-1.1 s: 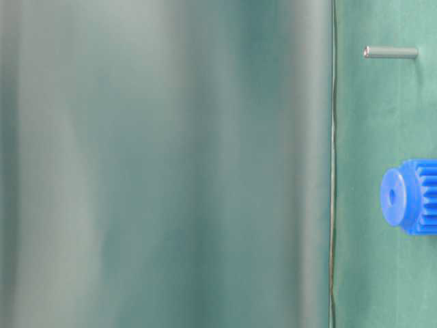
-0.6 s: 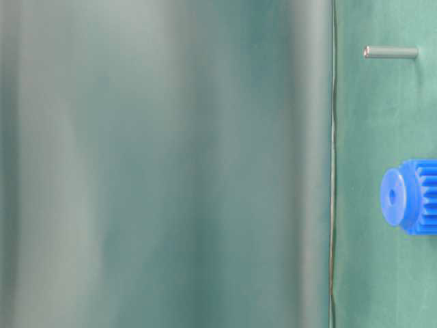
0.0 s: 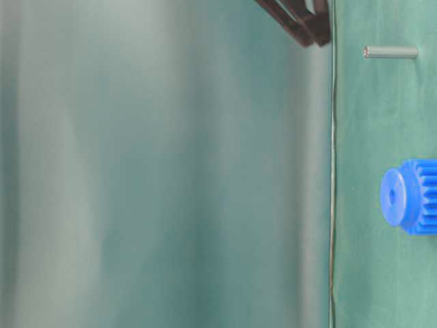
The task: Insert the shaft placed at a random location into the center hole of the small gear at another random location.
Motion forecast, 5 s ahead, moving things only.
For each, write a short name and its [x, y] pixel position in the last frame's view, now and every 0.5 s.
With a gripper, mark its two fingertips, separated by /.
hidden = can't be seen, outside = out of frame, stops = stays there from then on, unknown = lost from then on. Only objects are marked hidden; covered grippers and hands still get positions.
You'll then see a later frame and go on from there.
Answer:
silver metal shaft: [391, 52] [391, 52] [390, 52] [377, 54] [330, 65] [329, 86] [330, 144] [330, 202] [357, 201] [384, 199] [402, 198]
black robot gripper: [324, 43]/[308, 44] [360, 56]/[340, 53] [377, 64]/[361, 60] [358, 65]/[353, 64] [311, 76]/[307, 74] [308, 97]/[305, 96] [308, 156]/[304, 154] [307, 215]/[304, 213] [334, 214]/[331, 211] [362, 213]/[358, 210] [381, 214]/[376, 211]

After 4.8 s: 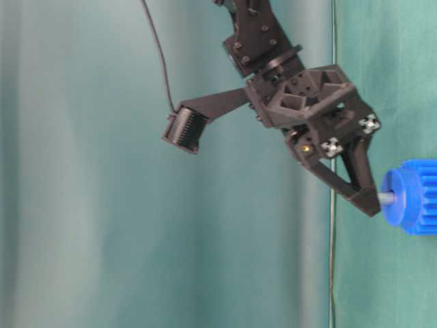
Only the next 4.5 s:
silver metal shaft: [397, 198] [408, 199] stops
black robot gripper: [375, 213]/[371, 210] [389, 215]/[384, 212] [389, 215]/[384, 212] [374, 219]/[360, 208] [329, 216]/[310, 198] [304, 178]/[291, 165] [269, 97]/[264, 92] [256, 66]/[252, 66] [249, 51]/[245, 55] [243, 35]/[239, 44]

